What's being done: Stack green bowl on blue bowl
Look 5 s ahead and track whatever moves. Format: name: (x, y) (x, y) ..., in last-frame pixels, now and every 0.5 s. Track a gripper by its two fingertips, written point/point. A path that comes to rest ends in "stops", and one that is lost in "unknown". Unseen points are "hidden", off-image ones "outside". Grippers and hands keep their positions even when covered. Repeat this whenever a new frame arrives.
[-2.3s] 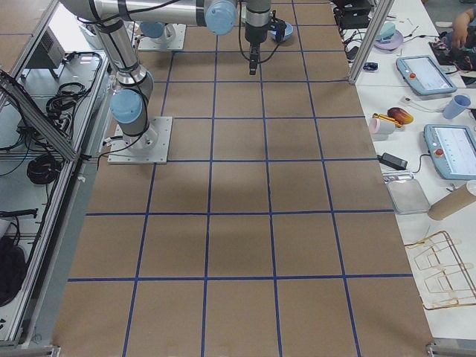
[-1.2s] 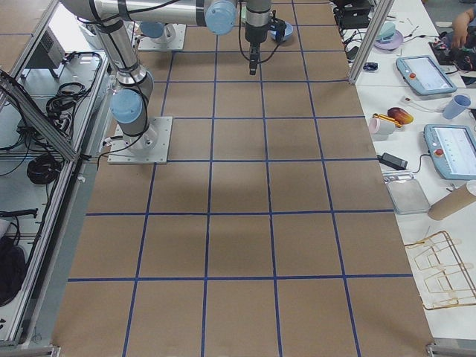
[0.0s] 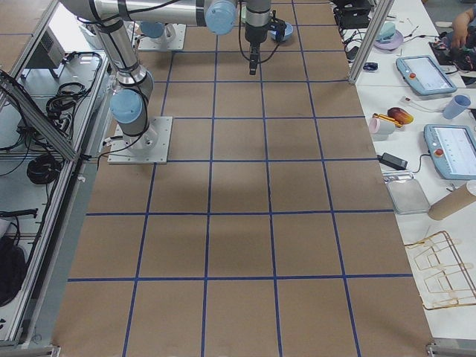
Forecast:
robot's left gripper: outside outside outside outside outside outside/(244, 5) (239, 4)/(239, 10) (238, 8)/(238, 13) (238, 10)/(238, 15) stops

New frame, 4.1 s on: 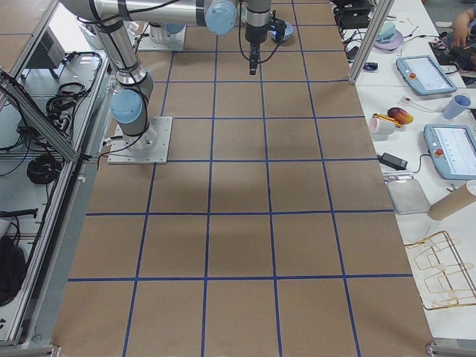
green bowl: hidden hidden hidden hidden hidden hidden hidden (277, 1) (281, 10) (285, 18) (284, 23)
robot's left gripper: (237, 11)/(238, 15) (237, 13)/(238, 15) (238, 13)/(238, 14) (239, 10)/(239, 11) (240, 5)/(240, 6) outside outside (262, 4)/(262, 4) (268, 14)/(268, 14) (270, 18)/(271, 18) (270, 19)/(271, 19)

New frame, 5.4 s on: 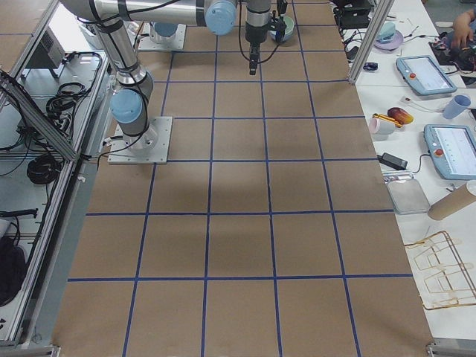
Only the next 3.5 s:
robot's left gripper: (270, 18)/(271, 19) (269, 10)/(271, 12) outside outside outside stops

